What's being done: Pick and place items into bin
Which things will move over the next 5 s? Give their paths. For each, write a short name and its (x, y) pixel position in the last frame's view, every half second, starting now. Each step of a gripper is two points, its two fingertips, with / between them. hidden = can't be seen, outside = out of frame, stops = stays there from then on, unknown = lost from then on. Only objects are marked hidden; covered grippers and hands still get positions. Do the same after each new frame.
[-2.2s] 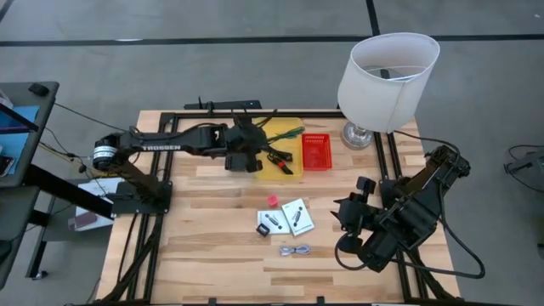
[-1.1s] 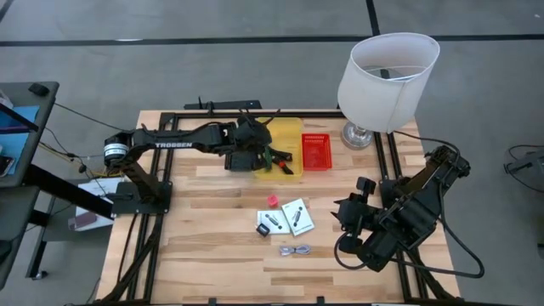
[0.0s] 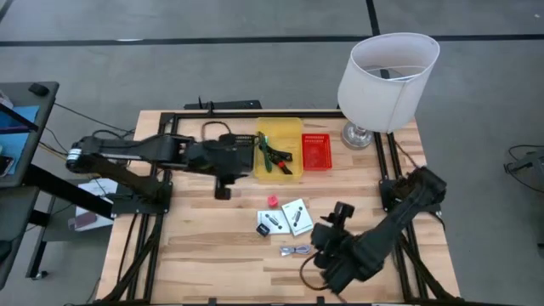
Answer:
robot's left gripper: (248, 167)/(248, 174) (224, 167)/(223, 175) (213, 162)/(212, 170) (194, 155)/(193, 163) (192, 158)/(192, 166) (196, 161)/(195, 169) (195, 166)/(195, 173) stops
robot's right gripper: (317, 229)/(322, 217) (302, 246)/(309, 233) (294, 257)/(298, 243) (292, 260)/(295, 246) (293, 259)/(295, 246) (293, 257)/(294, 244) (293, 256)/(294, 243) (296, 254)/(299, 245) (294, 262)/(294, 260) (294, 254)/(294, 253) (284, 212)/(284, 210)

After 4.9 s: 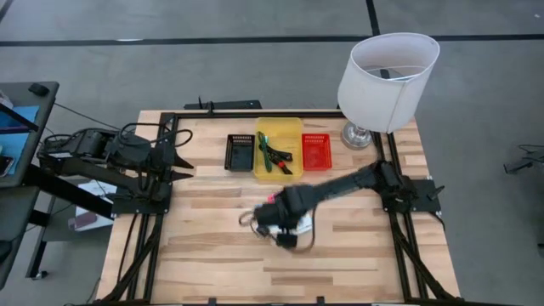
robot's right gripper: (287, 222)/(287, 220) (278, 168)/(279, 167) (282, 132)/(283, 131) (278, 129)/(279, 126) (278, 135)/(280, 132) (279, 135)/(280, 133) (277, 137)/(280, 131) (277, 142)/(281, 132) (293, 161)/(297, 152) (290, 194)/(294, 185) (293, 223)/(300, 215)

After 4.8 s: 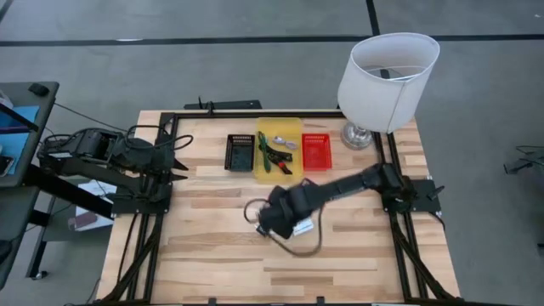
robot's left gripper: (189, 170)/(188, 177) (189, 170)/(188, 177) (189, 170)/(188, 177) (192, 167)/(192, 174) (206, 174)/(206, 181) (222, 194)/(221, 201) (235, 207)/(234, 215) (244, 224)/(242, 230) (253, 228)/(250, 235) (259, 219)/(254, 231) (262, 214)/(257, 225)
robot's right gripper: (291, 212)/(297, 203) (289, 238)/(296, 230) (266, 244)/(273, 236) (259, 250)/(265, 241) (273, 263)/(277, 253) (305, 225)/(310, 216) (338, 197)/(342, 188) (345, 194)/(346, 185) (347, 201)/(347, 192) stops

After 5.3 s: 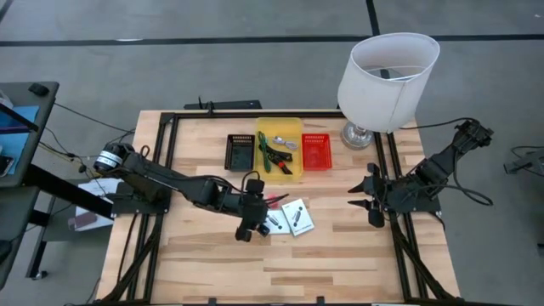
robot's left gripper: (270, 208)/(267, 220) (266, 214)/(262, 225) (264, 217)/(260, 228) (264, 224)/(259, 234) (265, 223)/(259, 233) (264, 225)/(257, 234) stops

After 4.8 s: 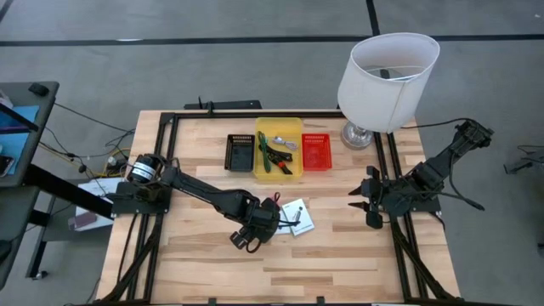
robot's left gripper: (266, 226)/(258, 235) (267, 227)/(259, 235) (267, 226)/(259, 235) (267, 228)/(259, 236) (266, 229)/(260, 235) (264, 228)/(258, 234) (262, 219)/(256, 225) (256, 194)/(251, 202) (248, 163)/(245, 171) (240, 137)/(240, 145) (241, 135)/(241, 142)

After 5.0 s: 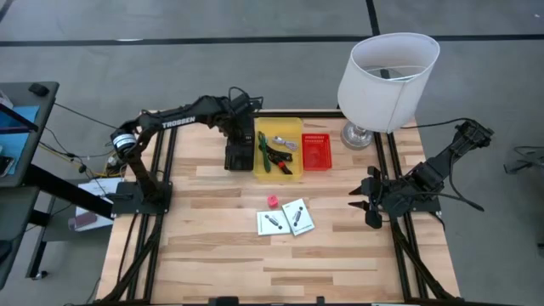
robot's left gripper: (241, 135)/(241, 142) (240, 136)/(240, 145) (233, 142)/(232, 152) (238, 145)/(235, 155) (246, 169)/(240, 178) (255, 186)/(247, 193) (263, 191)/(254, 198) (266, 191)/(258, 198) (271, 188)/(262, 196) (277, 188)/(268, 195) (277, 190)/(269, 198)

